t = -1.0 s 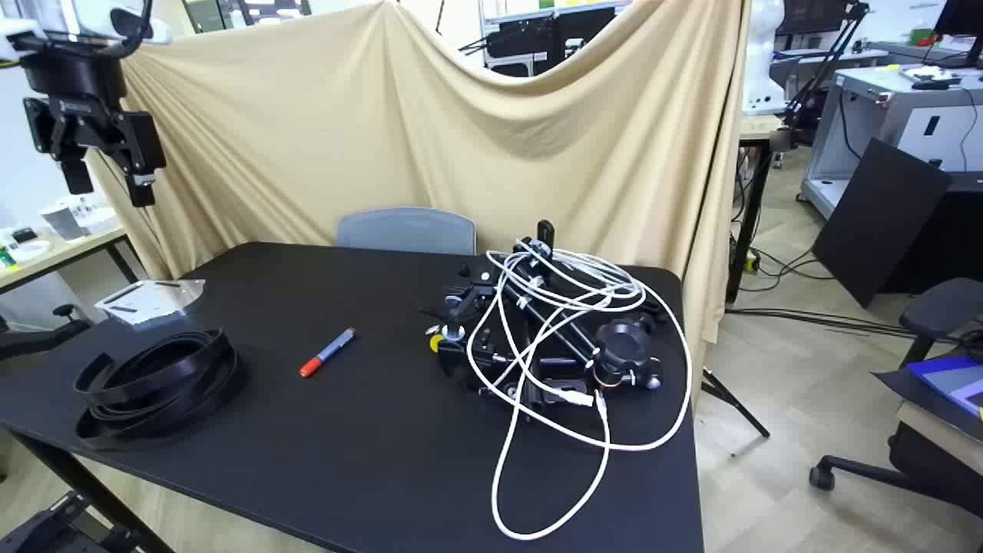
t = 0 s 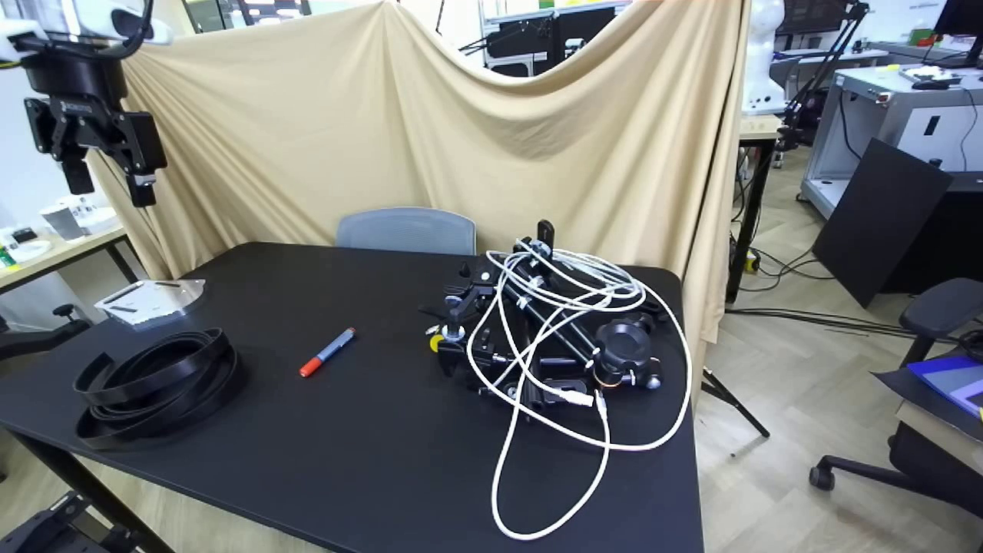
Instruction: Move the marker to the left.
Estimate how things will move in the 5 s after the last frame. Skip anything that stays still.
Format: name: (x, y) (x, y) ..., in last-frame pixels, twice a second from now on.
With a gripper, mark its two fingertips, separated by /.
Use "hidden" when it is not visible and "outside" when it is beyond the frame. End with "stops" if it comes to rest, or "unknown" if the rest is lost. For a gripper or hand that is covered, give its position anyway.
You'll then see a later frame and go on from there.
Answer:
gray marker with red cap: (327, 352) (327, 352) (327, 352) (327, 352) (327, 352) (327, 352) (327, 352) (327, 352) (327, 351) (325, 348) (317, 323)
black two-finger gripper: (81, 192)/(143, 204) (154, 211)/(207, 220) (240, 250)/(282, 257) (274, 283)/(312, 293) (284, 298)/(321, 310) (296, 311)/(331, 324) (312, 323)/(342, 334) (329, 332)/(350, 342) (339, 335)/(348, 341) (339, 333)/(347, 338) (331, 309)/(339, 314)

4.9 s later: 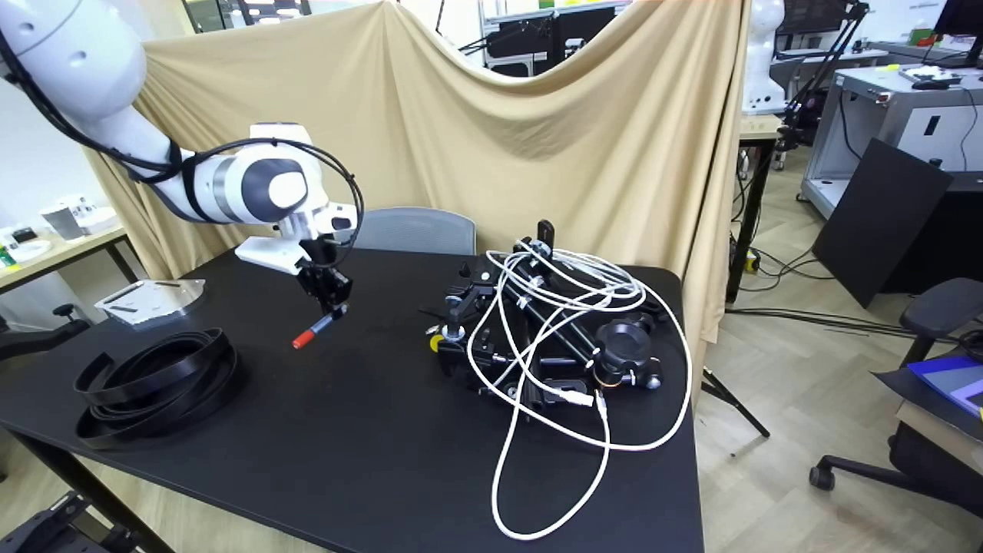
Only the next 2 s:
gray marker with red cap: (318, 326) (314, 307) (300, 311) (288, 320) (290, 326)
black two-finger gripper: (332, 312)/(339, 316) (326, 293)/(334, 298) (312, 299)/(320, 304) (299, 308)/(307, 313) (303, 313)/(310, 318)

